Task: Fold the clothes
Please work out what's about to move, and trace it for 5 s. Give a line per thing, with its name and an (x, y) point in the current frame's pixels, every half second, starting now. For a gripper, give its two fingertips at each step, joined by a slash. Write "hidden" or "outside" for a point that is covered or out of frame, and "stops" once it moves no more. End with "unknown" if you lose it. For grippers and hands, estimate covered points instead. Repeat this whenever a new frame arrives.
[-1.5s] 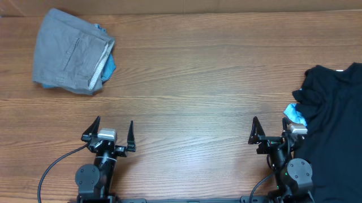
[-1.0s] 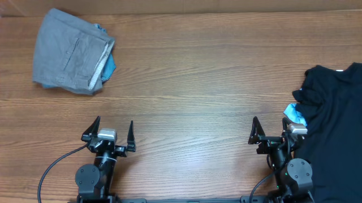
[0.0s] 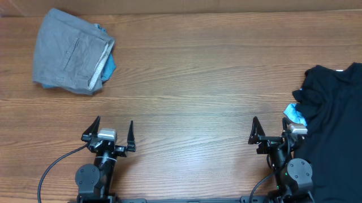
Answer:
black t-shirt: (335, 131) (335, 131) (335, 131) (335, 131) (335, 131) (335, 131) (335, 131) (336, 126) (329, 108) (281, 110) (242, 111)
light blue t-shirt: (330, 135) (330, 135) (330, 135) (330, 135) (330, 135) (330, 135) (330, 135) (329, 134) (324, 127) stops
robot's left gripper: (100, 117)/(131, 121) (99, 117)/(130, 121) (100, 115)/(131, 120) (94, 104)/(129, 113) (93, 68)/(127, 73) (99, 65)/(132, 69) (102, 65)/(133, 68) (101, 62)/(133, 65) (101, 61)/(133, 65) (85, 44)/(121, 48) (113, 42)/(146, 50)
robot's right gripper: (255, 120)/(283, 120) (255, 120)/(283, 120) (255, 120)/(283, 120) (263, 111)/(295, 108) (242, 82)/(271, 83) (290, 65)/(311, 81) (299, 76)/(315, 90) (305, 89)/(307, 90) (330, 26)/(330, 26) (161, 95)/(186, 80) (233, 52)/(268, 54)

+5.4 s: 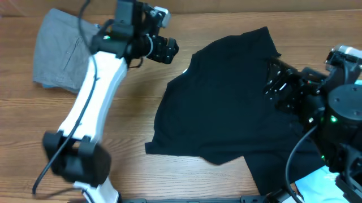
black t-shirt: (242, 111) (242, 111) (205, 98) (192, 94) (191, 94) (189, 93) (180, 92) (173, 91) stops
light blue t-shirt: (326, 127) (326, 127) (326, 127) (326, 127) (326, 127) (326, 127) (326, 127) (326, 127) (328, 129) (328, 129) (334, 133)
robot's left gripper: (158, 44)/(178, 50) (179, 68)/(195, 75) (153, 66)/(153, 66) (102, 45)/(115, 43) (162, 46)/(164, 46) (190, 74)/(190, 74) (141, 68)/(141, 68) (142, 47)/(153, 47) (126, 40)/(144, 41) (121, 46)/(142, 47) (121, 48)/(141, 49)
robot's right gripper: (270, 69)/(304, 77) (258, 82)/(290, 91) (254, 86)/(285, 95) (264, 85)/(295, 101) (292, 77)/(317, 96) (296, 77)/(314, 93) (278, 99)/(289, 110) (276, 108)/(280, 112) (333, 100)/(339, 112) (271, 94)/(275, 97) (284, 110)/(285, 111)

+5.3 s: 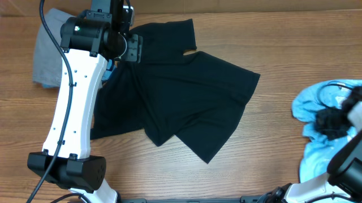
black t-shirt: (173, 91) (173, 91) (173, 91) (173, 91) (194, 79) (215, 67) (215, 69) (215, 69) (217, 70) (218, 70) (212, 74)
robot's left gripper: (116, 51)/(138, 52) (114, 51)/(138, 53) (114, 52)/(138, 54) (115, 52)/(137, 54) (115, 53)/(137, 55) (110, 60)/(134, 62) (115, 85)/(136, 86) (120, 95)/(140, 96) (129, 114)/(147, 114) (149, 127)/(161, 128) (134, 127)/(134, 127)
robot's right gripper: (318, 127)/(320, 130) (275, 82)/(285, 91) (256, 75)/(269, 83) (250, 77)/(255, 80) (287, 25)/(288, 25) (294, 38)/(316, 54) (273, 103)/(285, 114) (272, 116)/(275, 118) (294, 106)/(294, 106) (298, 104)/(298, 104) (294, 116)/(294, 116)

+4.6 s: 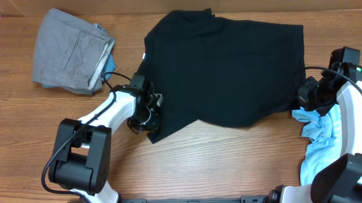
black t-shirt: (218, 70) (211, 75) (205, 76) (209, 74) (212, 72) (212, 69) (212, 69) (212, 69) (210, 71) (204, 83) (202, 89)
robot's left gripper: (156, 129)/(159, 129) (127, 126)/(127, 126) (123, 102)/(123, 102) (139, 88)/(139, 88) (137, 77)/(137, 77) (137, 71)/(145, 68) (124, 93)/(143, 89) (132, 96)/(138, 95) (136, 99)/(136, 99) (122, 109)/(123, 109) (124, 108)/(134, 105)
robot's right gripper: (298, 104)/(298, 104) (291, 118)/(291, 118) (283, 112)/(283, 112) (277, 122)/(278, 123) (287, 108)/(287, 108) (290, 90)/(298, 105) (284, 107)/(297, 123) (278, 114)/(287, 125) (280, 123)/(280, 123) (279, 132)/(284, 136) (275, 120)/(285, 130)

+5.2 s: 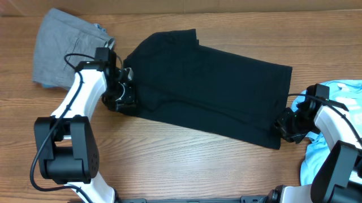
robot's left gripper: (130, 105)/(139, 103) (135, 101)/(144, 100) (140, 102)/(150, 101) (141, 101)/(150, 101) (152, 101)/(152, 101) (159, 84)/(159, 84) (147, 100)/(154, 100) (154, 102)/(154, 102) (152, 70)/(163, 69) (147, 85)/(147, 85) (160, 86)/(164, 87)
robot's right gripper: (271, 127)/(278, 134) (268, 107)/(273, 112) (271, 125)/(272, 126) (273, 107)/(274, 108) (268, 118)/(270, 120) (267, 116)/(270, 118) (265, 113)/(273, 121) (268, 102)/(278, 112) (268, 101)/(279, 112) (269, 109)/(281, 121) (270, 109)/(282, 120)

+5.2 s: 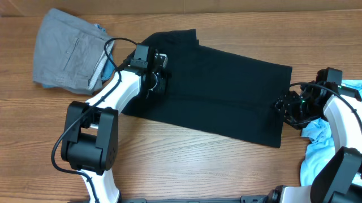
black t-shirt: (202, 89) (202, 89) (202, 89) (202, 89) (202, 89) (202, 89) (202, 89) (199, 91) (195, 95) (190, 97) (190, 97)
robot's left gripper: (162, 85)/(163, 85) (157, 76)/(168, 78) (164, 86)/(164, 86) (176, 77)/(182, 79) (161, 82)/(170, 83) (126, 102)/(135, 101) (114, 107)/(125, 104) (118, 113)/(122, 112) (113, 133)/(114, 133) (105, 117)/(119, 112) (109, 86)/(121, 83)
robot's right gripper: (270, 108)/(282, 119) (270, 108)/(282, 119) (270, 109)/(282, 120) (270, 109)/(282, 120) (270, 109)/(282, 120) (271, 120)/(284, 131) (269, 136)/(279, 145) (268, 148)/(270, 150) (267, 159)/(267, 159) (281, 100)/(292, 112) (276, 96)/(286, 105)

